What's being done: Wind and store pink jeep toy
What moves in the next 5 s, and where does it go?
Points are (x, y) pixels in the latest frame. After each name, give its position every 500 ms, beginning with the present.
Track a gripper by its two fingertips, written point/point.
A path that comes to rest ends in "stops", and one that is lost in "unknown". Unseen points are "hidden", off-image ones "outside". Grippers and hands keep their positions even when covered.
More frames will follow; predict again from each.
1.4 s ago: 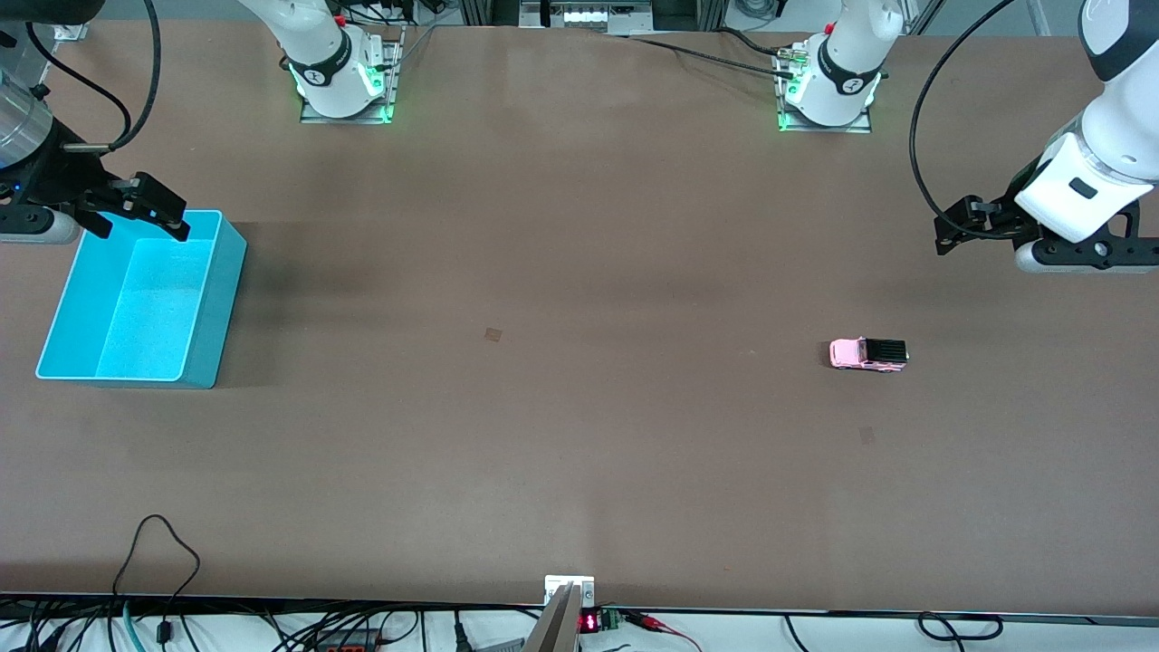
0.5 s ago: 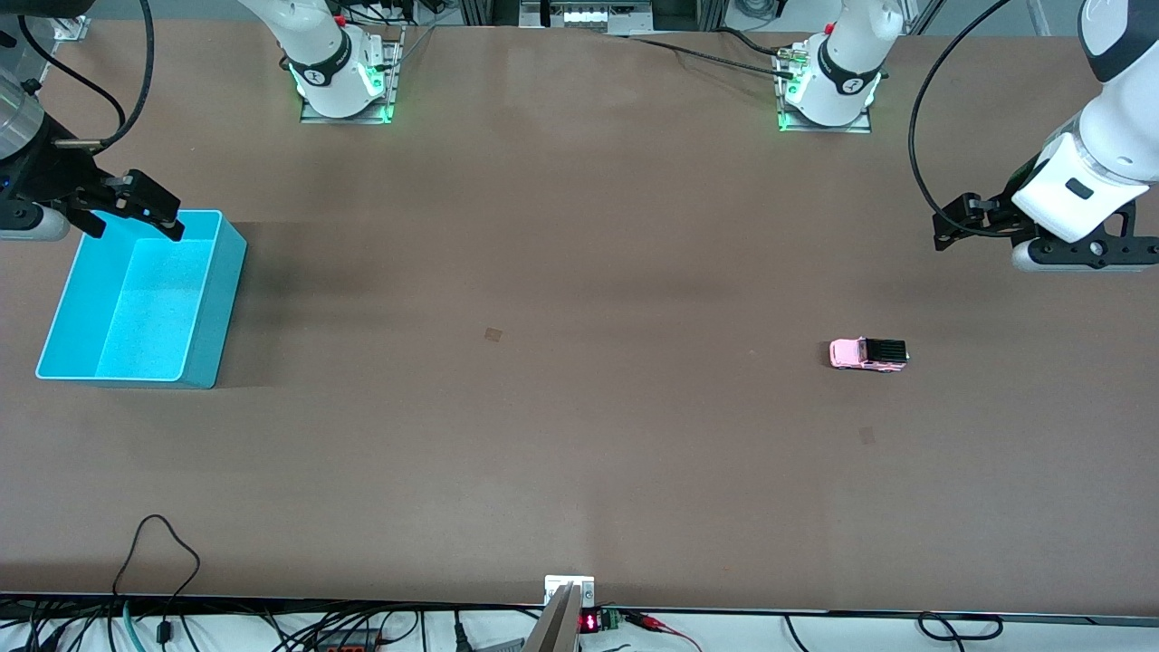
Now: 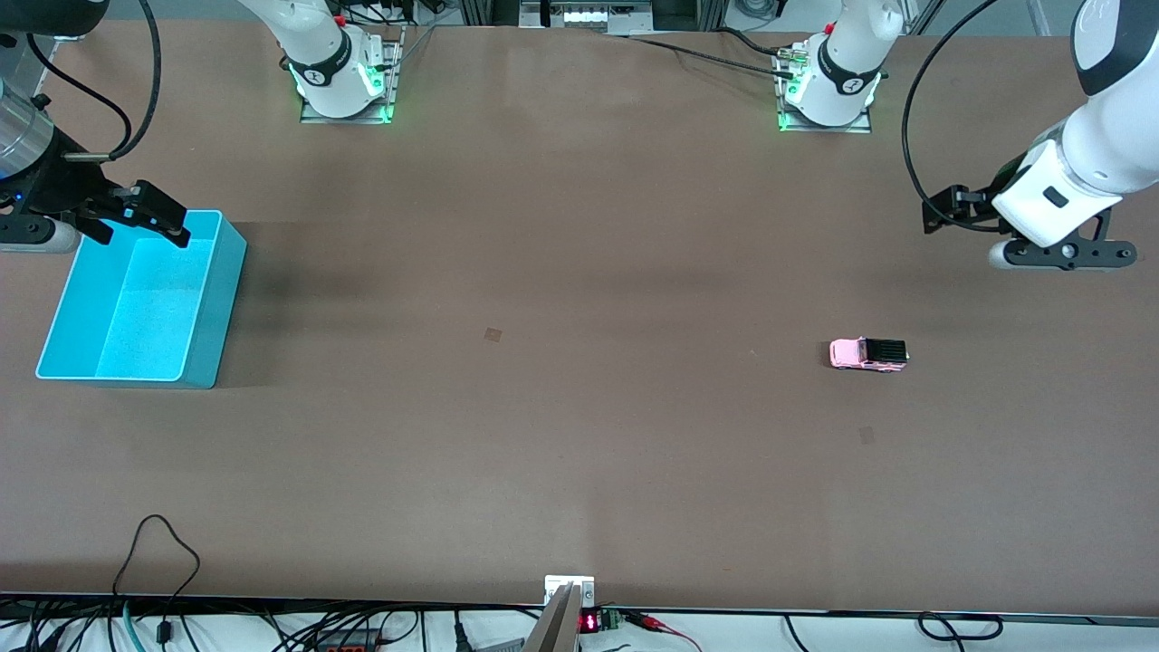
pink toy jeep: (869, 355) (869, 355) (869, 355) (869, 355) (869, 355) (869, 355) (869, 355) (895, 354) (947, 354) (977, 355) (988, 355)
robot's left gripper: (929, 225)/(997, 227) (924, 196)/(986, 220) (916, 227)/(955, 273) (894, 302)/(911, 353) (880, 325)/(886, 372) (875, 330)/(878, 371) (876, 340)/(878, 365) (893, 340)/(896, 364) (965, 341)/(968, 366) (989, 343)/(992, 367) (998, 343)/(1001, 368)

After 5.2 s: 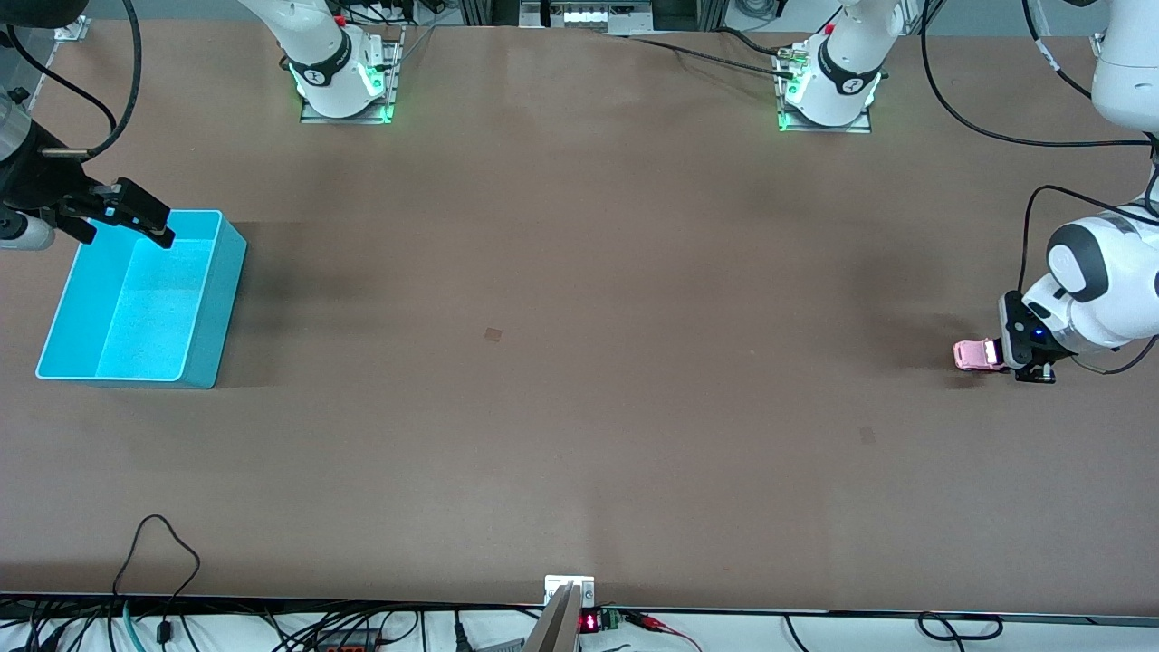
pink toy jeep: (992, 355) (971, 354) (948, 353) (880, 348) (783, 341) (670, 334) (547, 324) (435, 314) (363, 306) (292, 297) (266, 295)
robot's left gripper: (1000, 343)/(1004, 368) (1001, 336)/(1006, 381) (1019, 322)/(1024, 371) (1026, 299)/(1041, 354) (995, 284)/(1034, 332) (968, 271)/(1035, 294) (963, 268)/(1033, 270) (954, 252)/(1023, 255) stops
robot's right gripper: (99, 237)/(170, 241) (99, 237)/(170, 241) (99, 237)/(170, 241) (99, 237)/(170, 241) (99, 237)/(170, 241) (96, 237)/(167, 241) (95, 237)/(167, 241) (95, 237)/(166, 241) (95, 237)/(167, 241) (125, 235)/(194, 223) (167, 269)/(211, 224)

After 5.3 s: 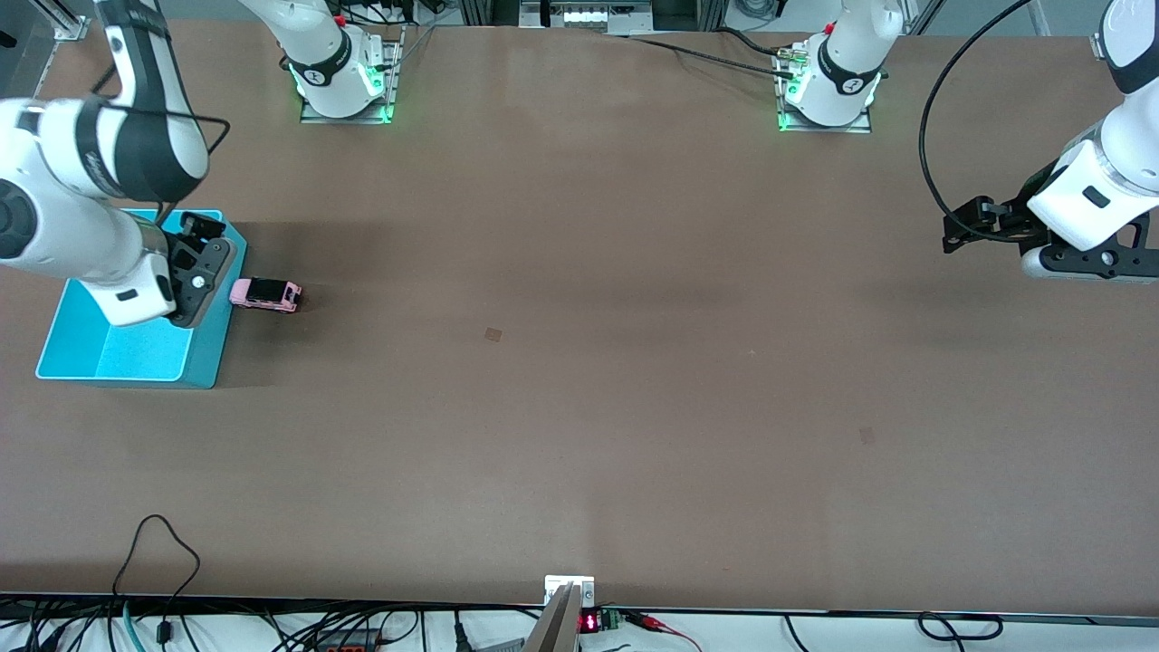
pink toy jeep: (266, 295) (266, 295) (266, 295) (266, 295) (266, 295) (263, 305) (235, 326) (181, 314) (131, 285) (142, 281) (160, 283)
robot's left gripper: (948, 245)/(1018, 249) (949, 245)/(1018, 249) (949, 245)/(1018, 249) (949, 244)/(1018, 248) (940, 240)/(1009, 245) (938, 238)/(1007, 244) (939, 238)/(1008, 243) (940, 237)/(1010, 242) (941, 237)/(1011, 242) (942, 236)/(1011, 241) (915, 231)/(985, 240)
robot's right gripper: (197, 298)/(225, 247) (223, 313)/(240, 266) (245, 309)/(260, 266) (253, 314)/(268, 272) (259, 310)/(269, 280) (256, 314)/(265, 292) (232, 338)/(247, 314) (169, 320)/(197, 304) (108, 283)/(139, 280) (129, 286)/(156, 285) (154, 286)/(178, 286)

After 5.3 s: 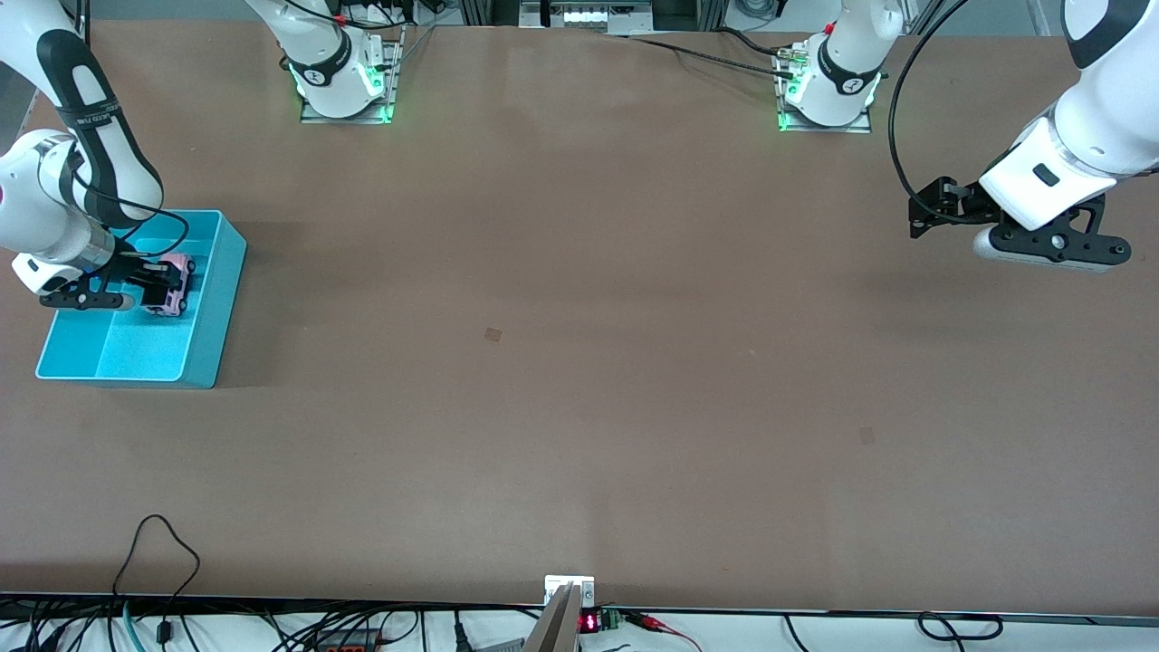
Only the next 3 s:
robot's left gripper: (916, 231)/(987, 240) (918, 231)/(989, 240) (931, 234)/(1001, 240) stops
robot's right gripper: (153, 286)/(179, 286) (131, 291)/(180, 290) (93, 291)/(153, 283) (92, 288)/(160, 280) (86, 240)/(157, 229) (109, 206)/(181, 201) (106, 210)/(180, 206)

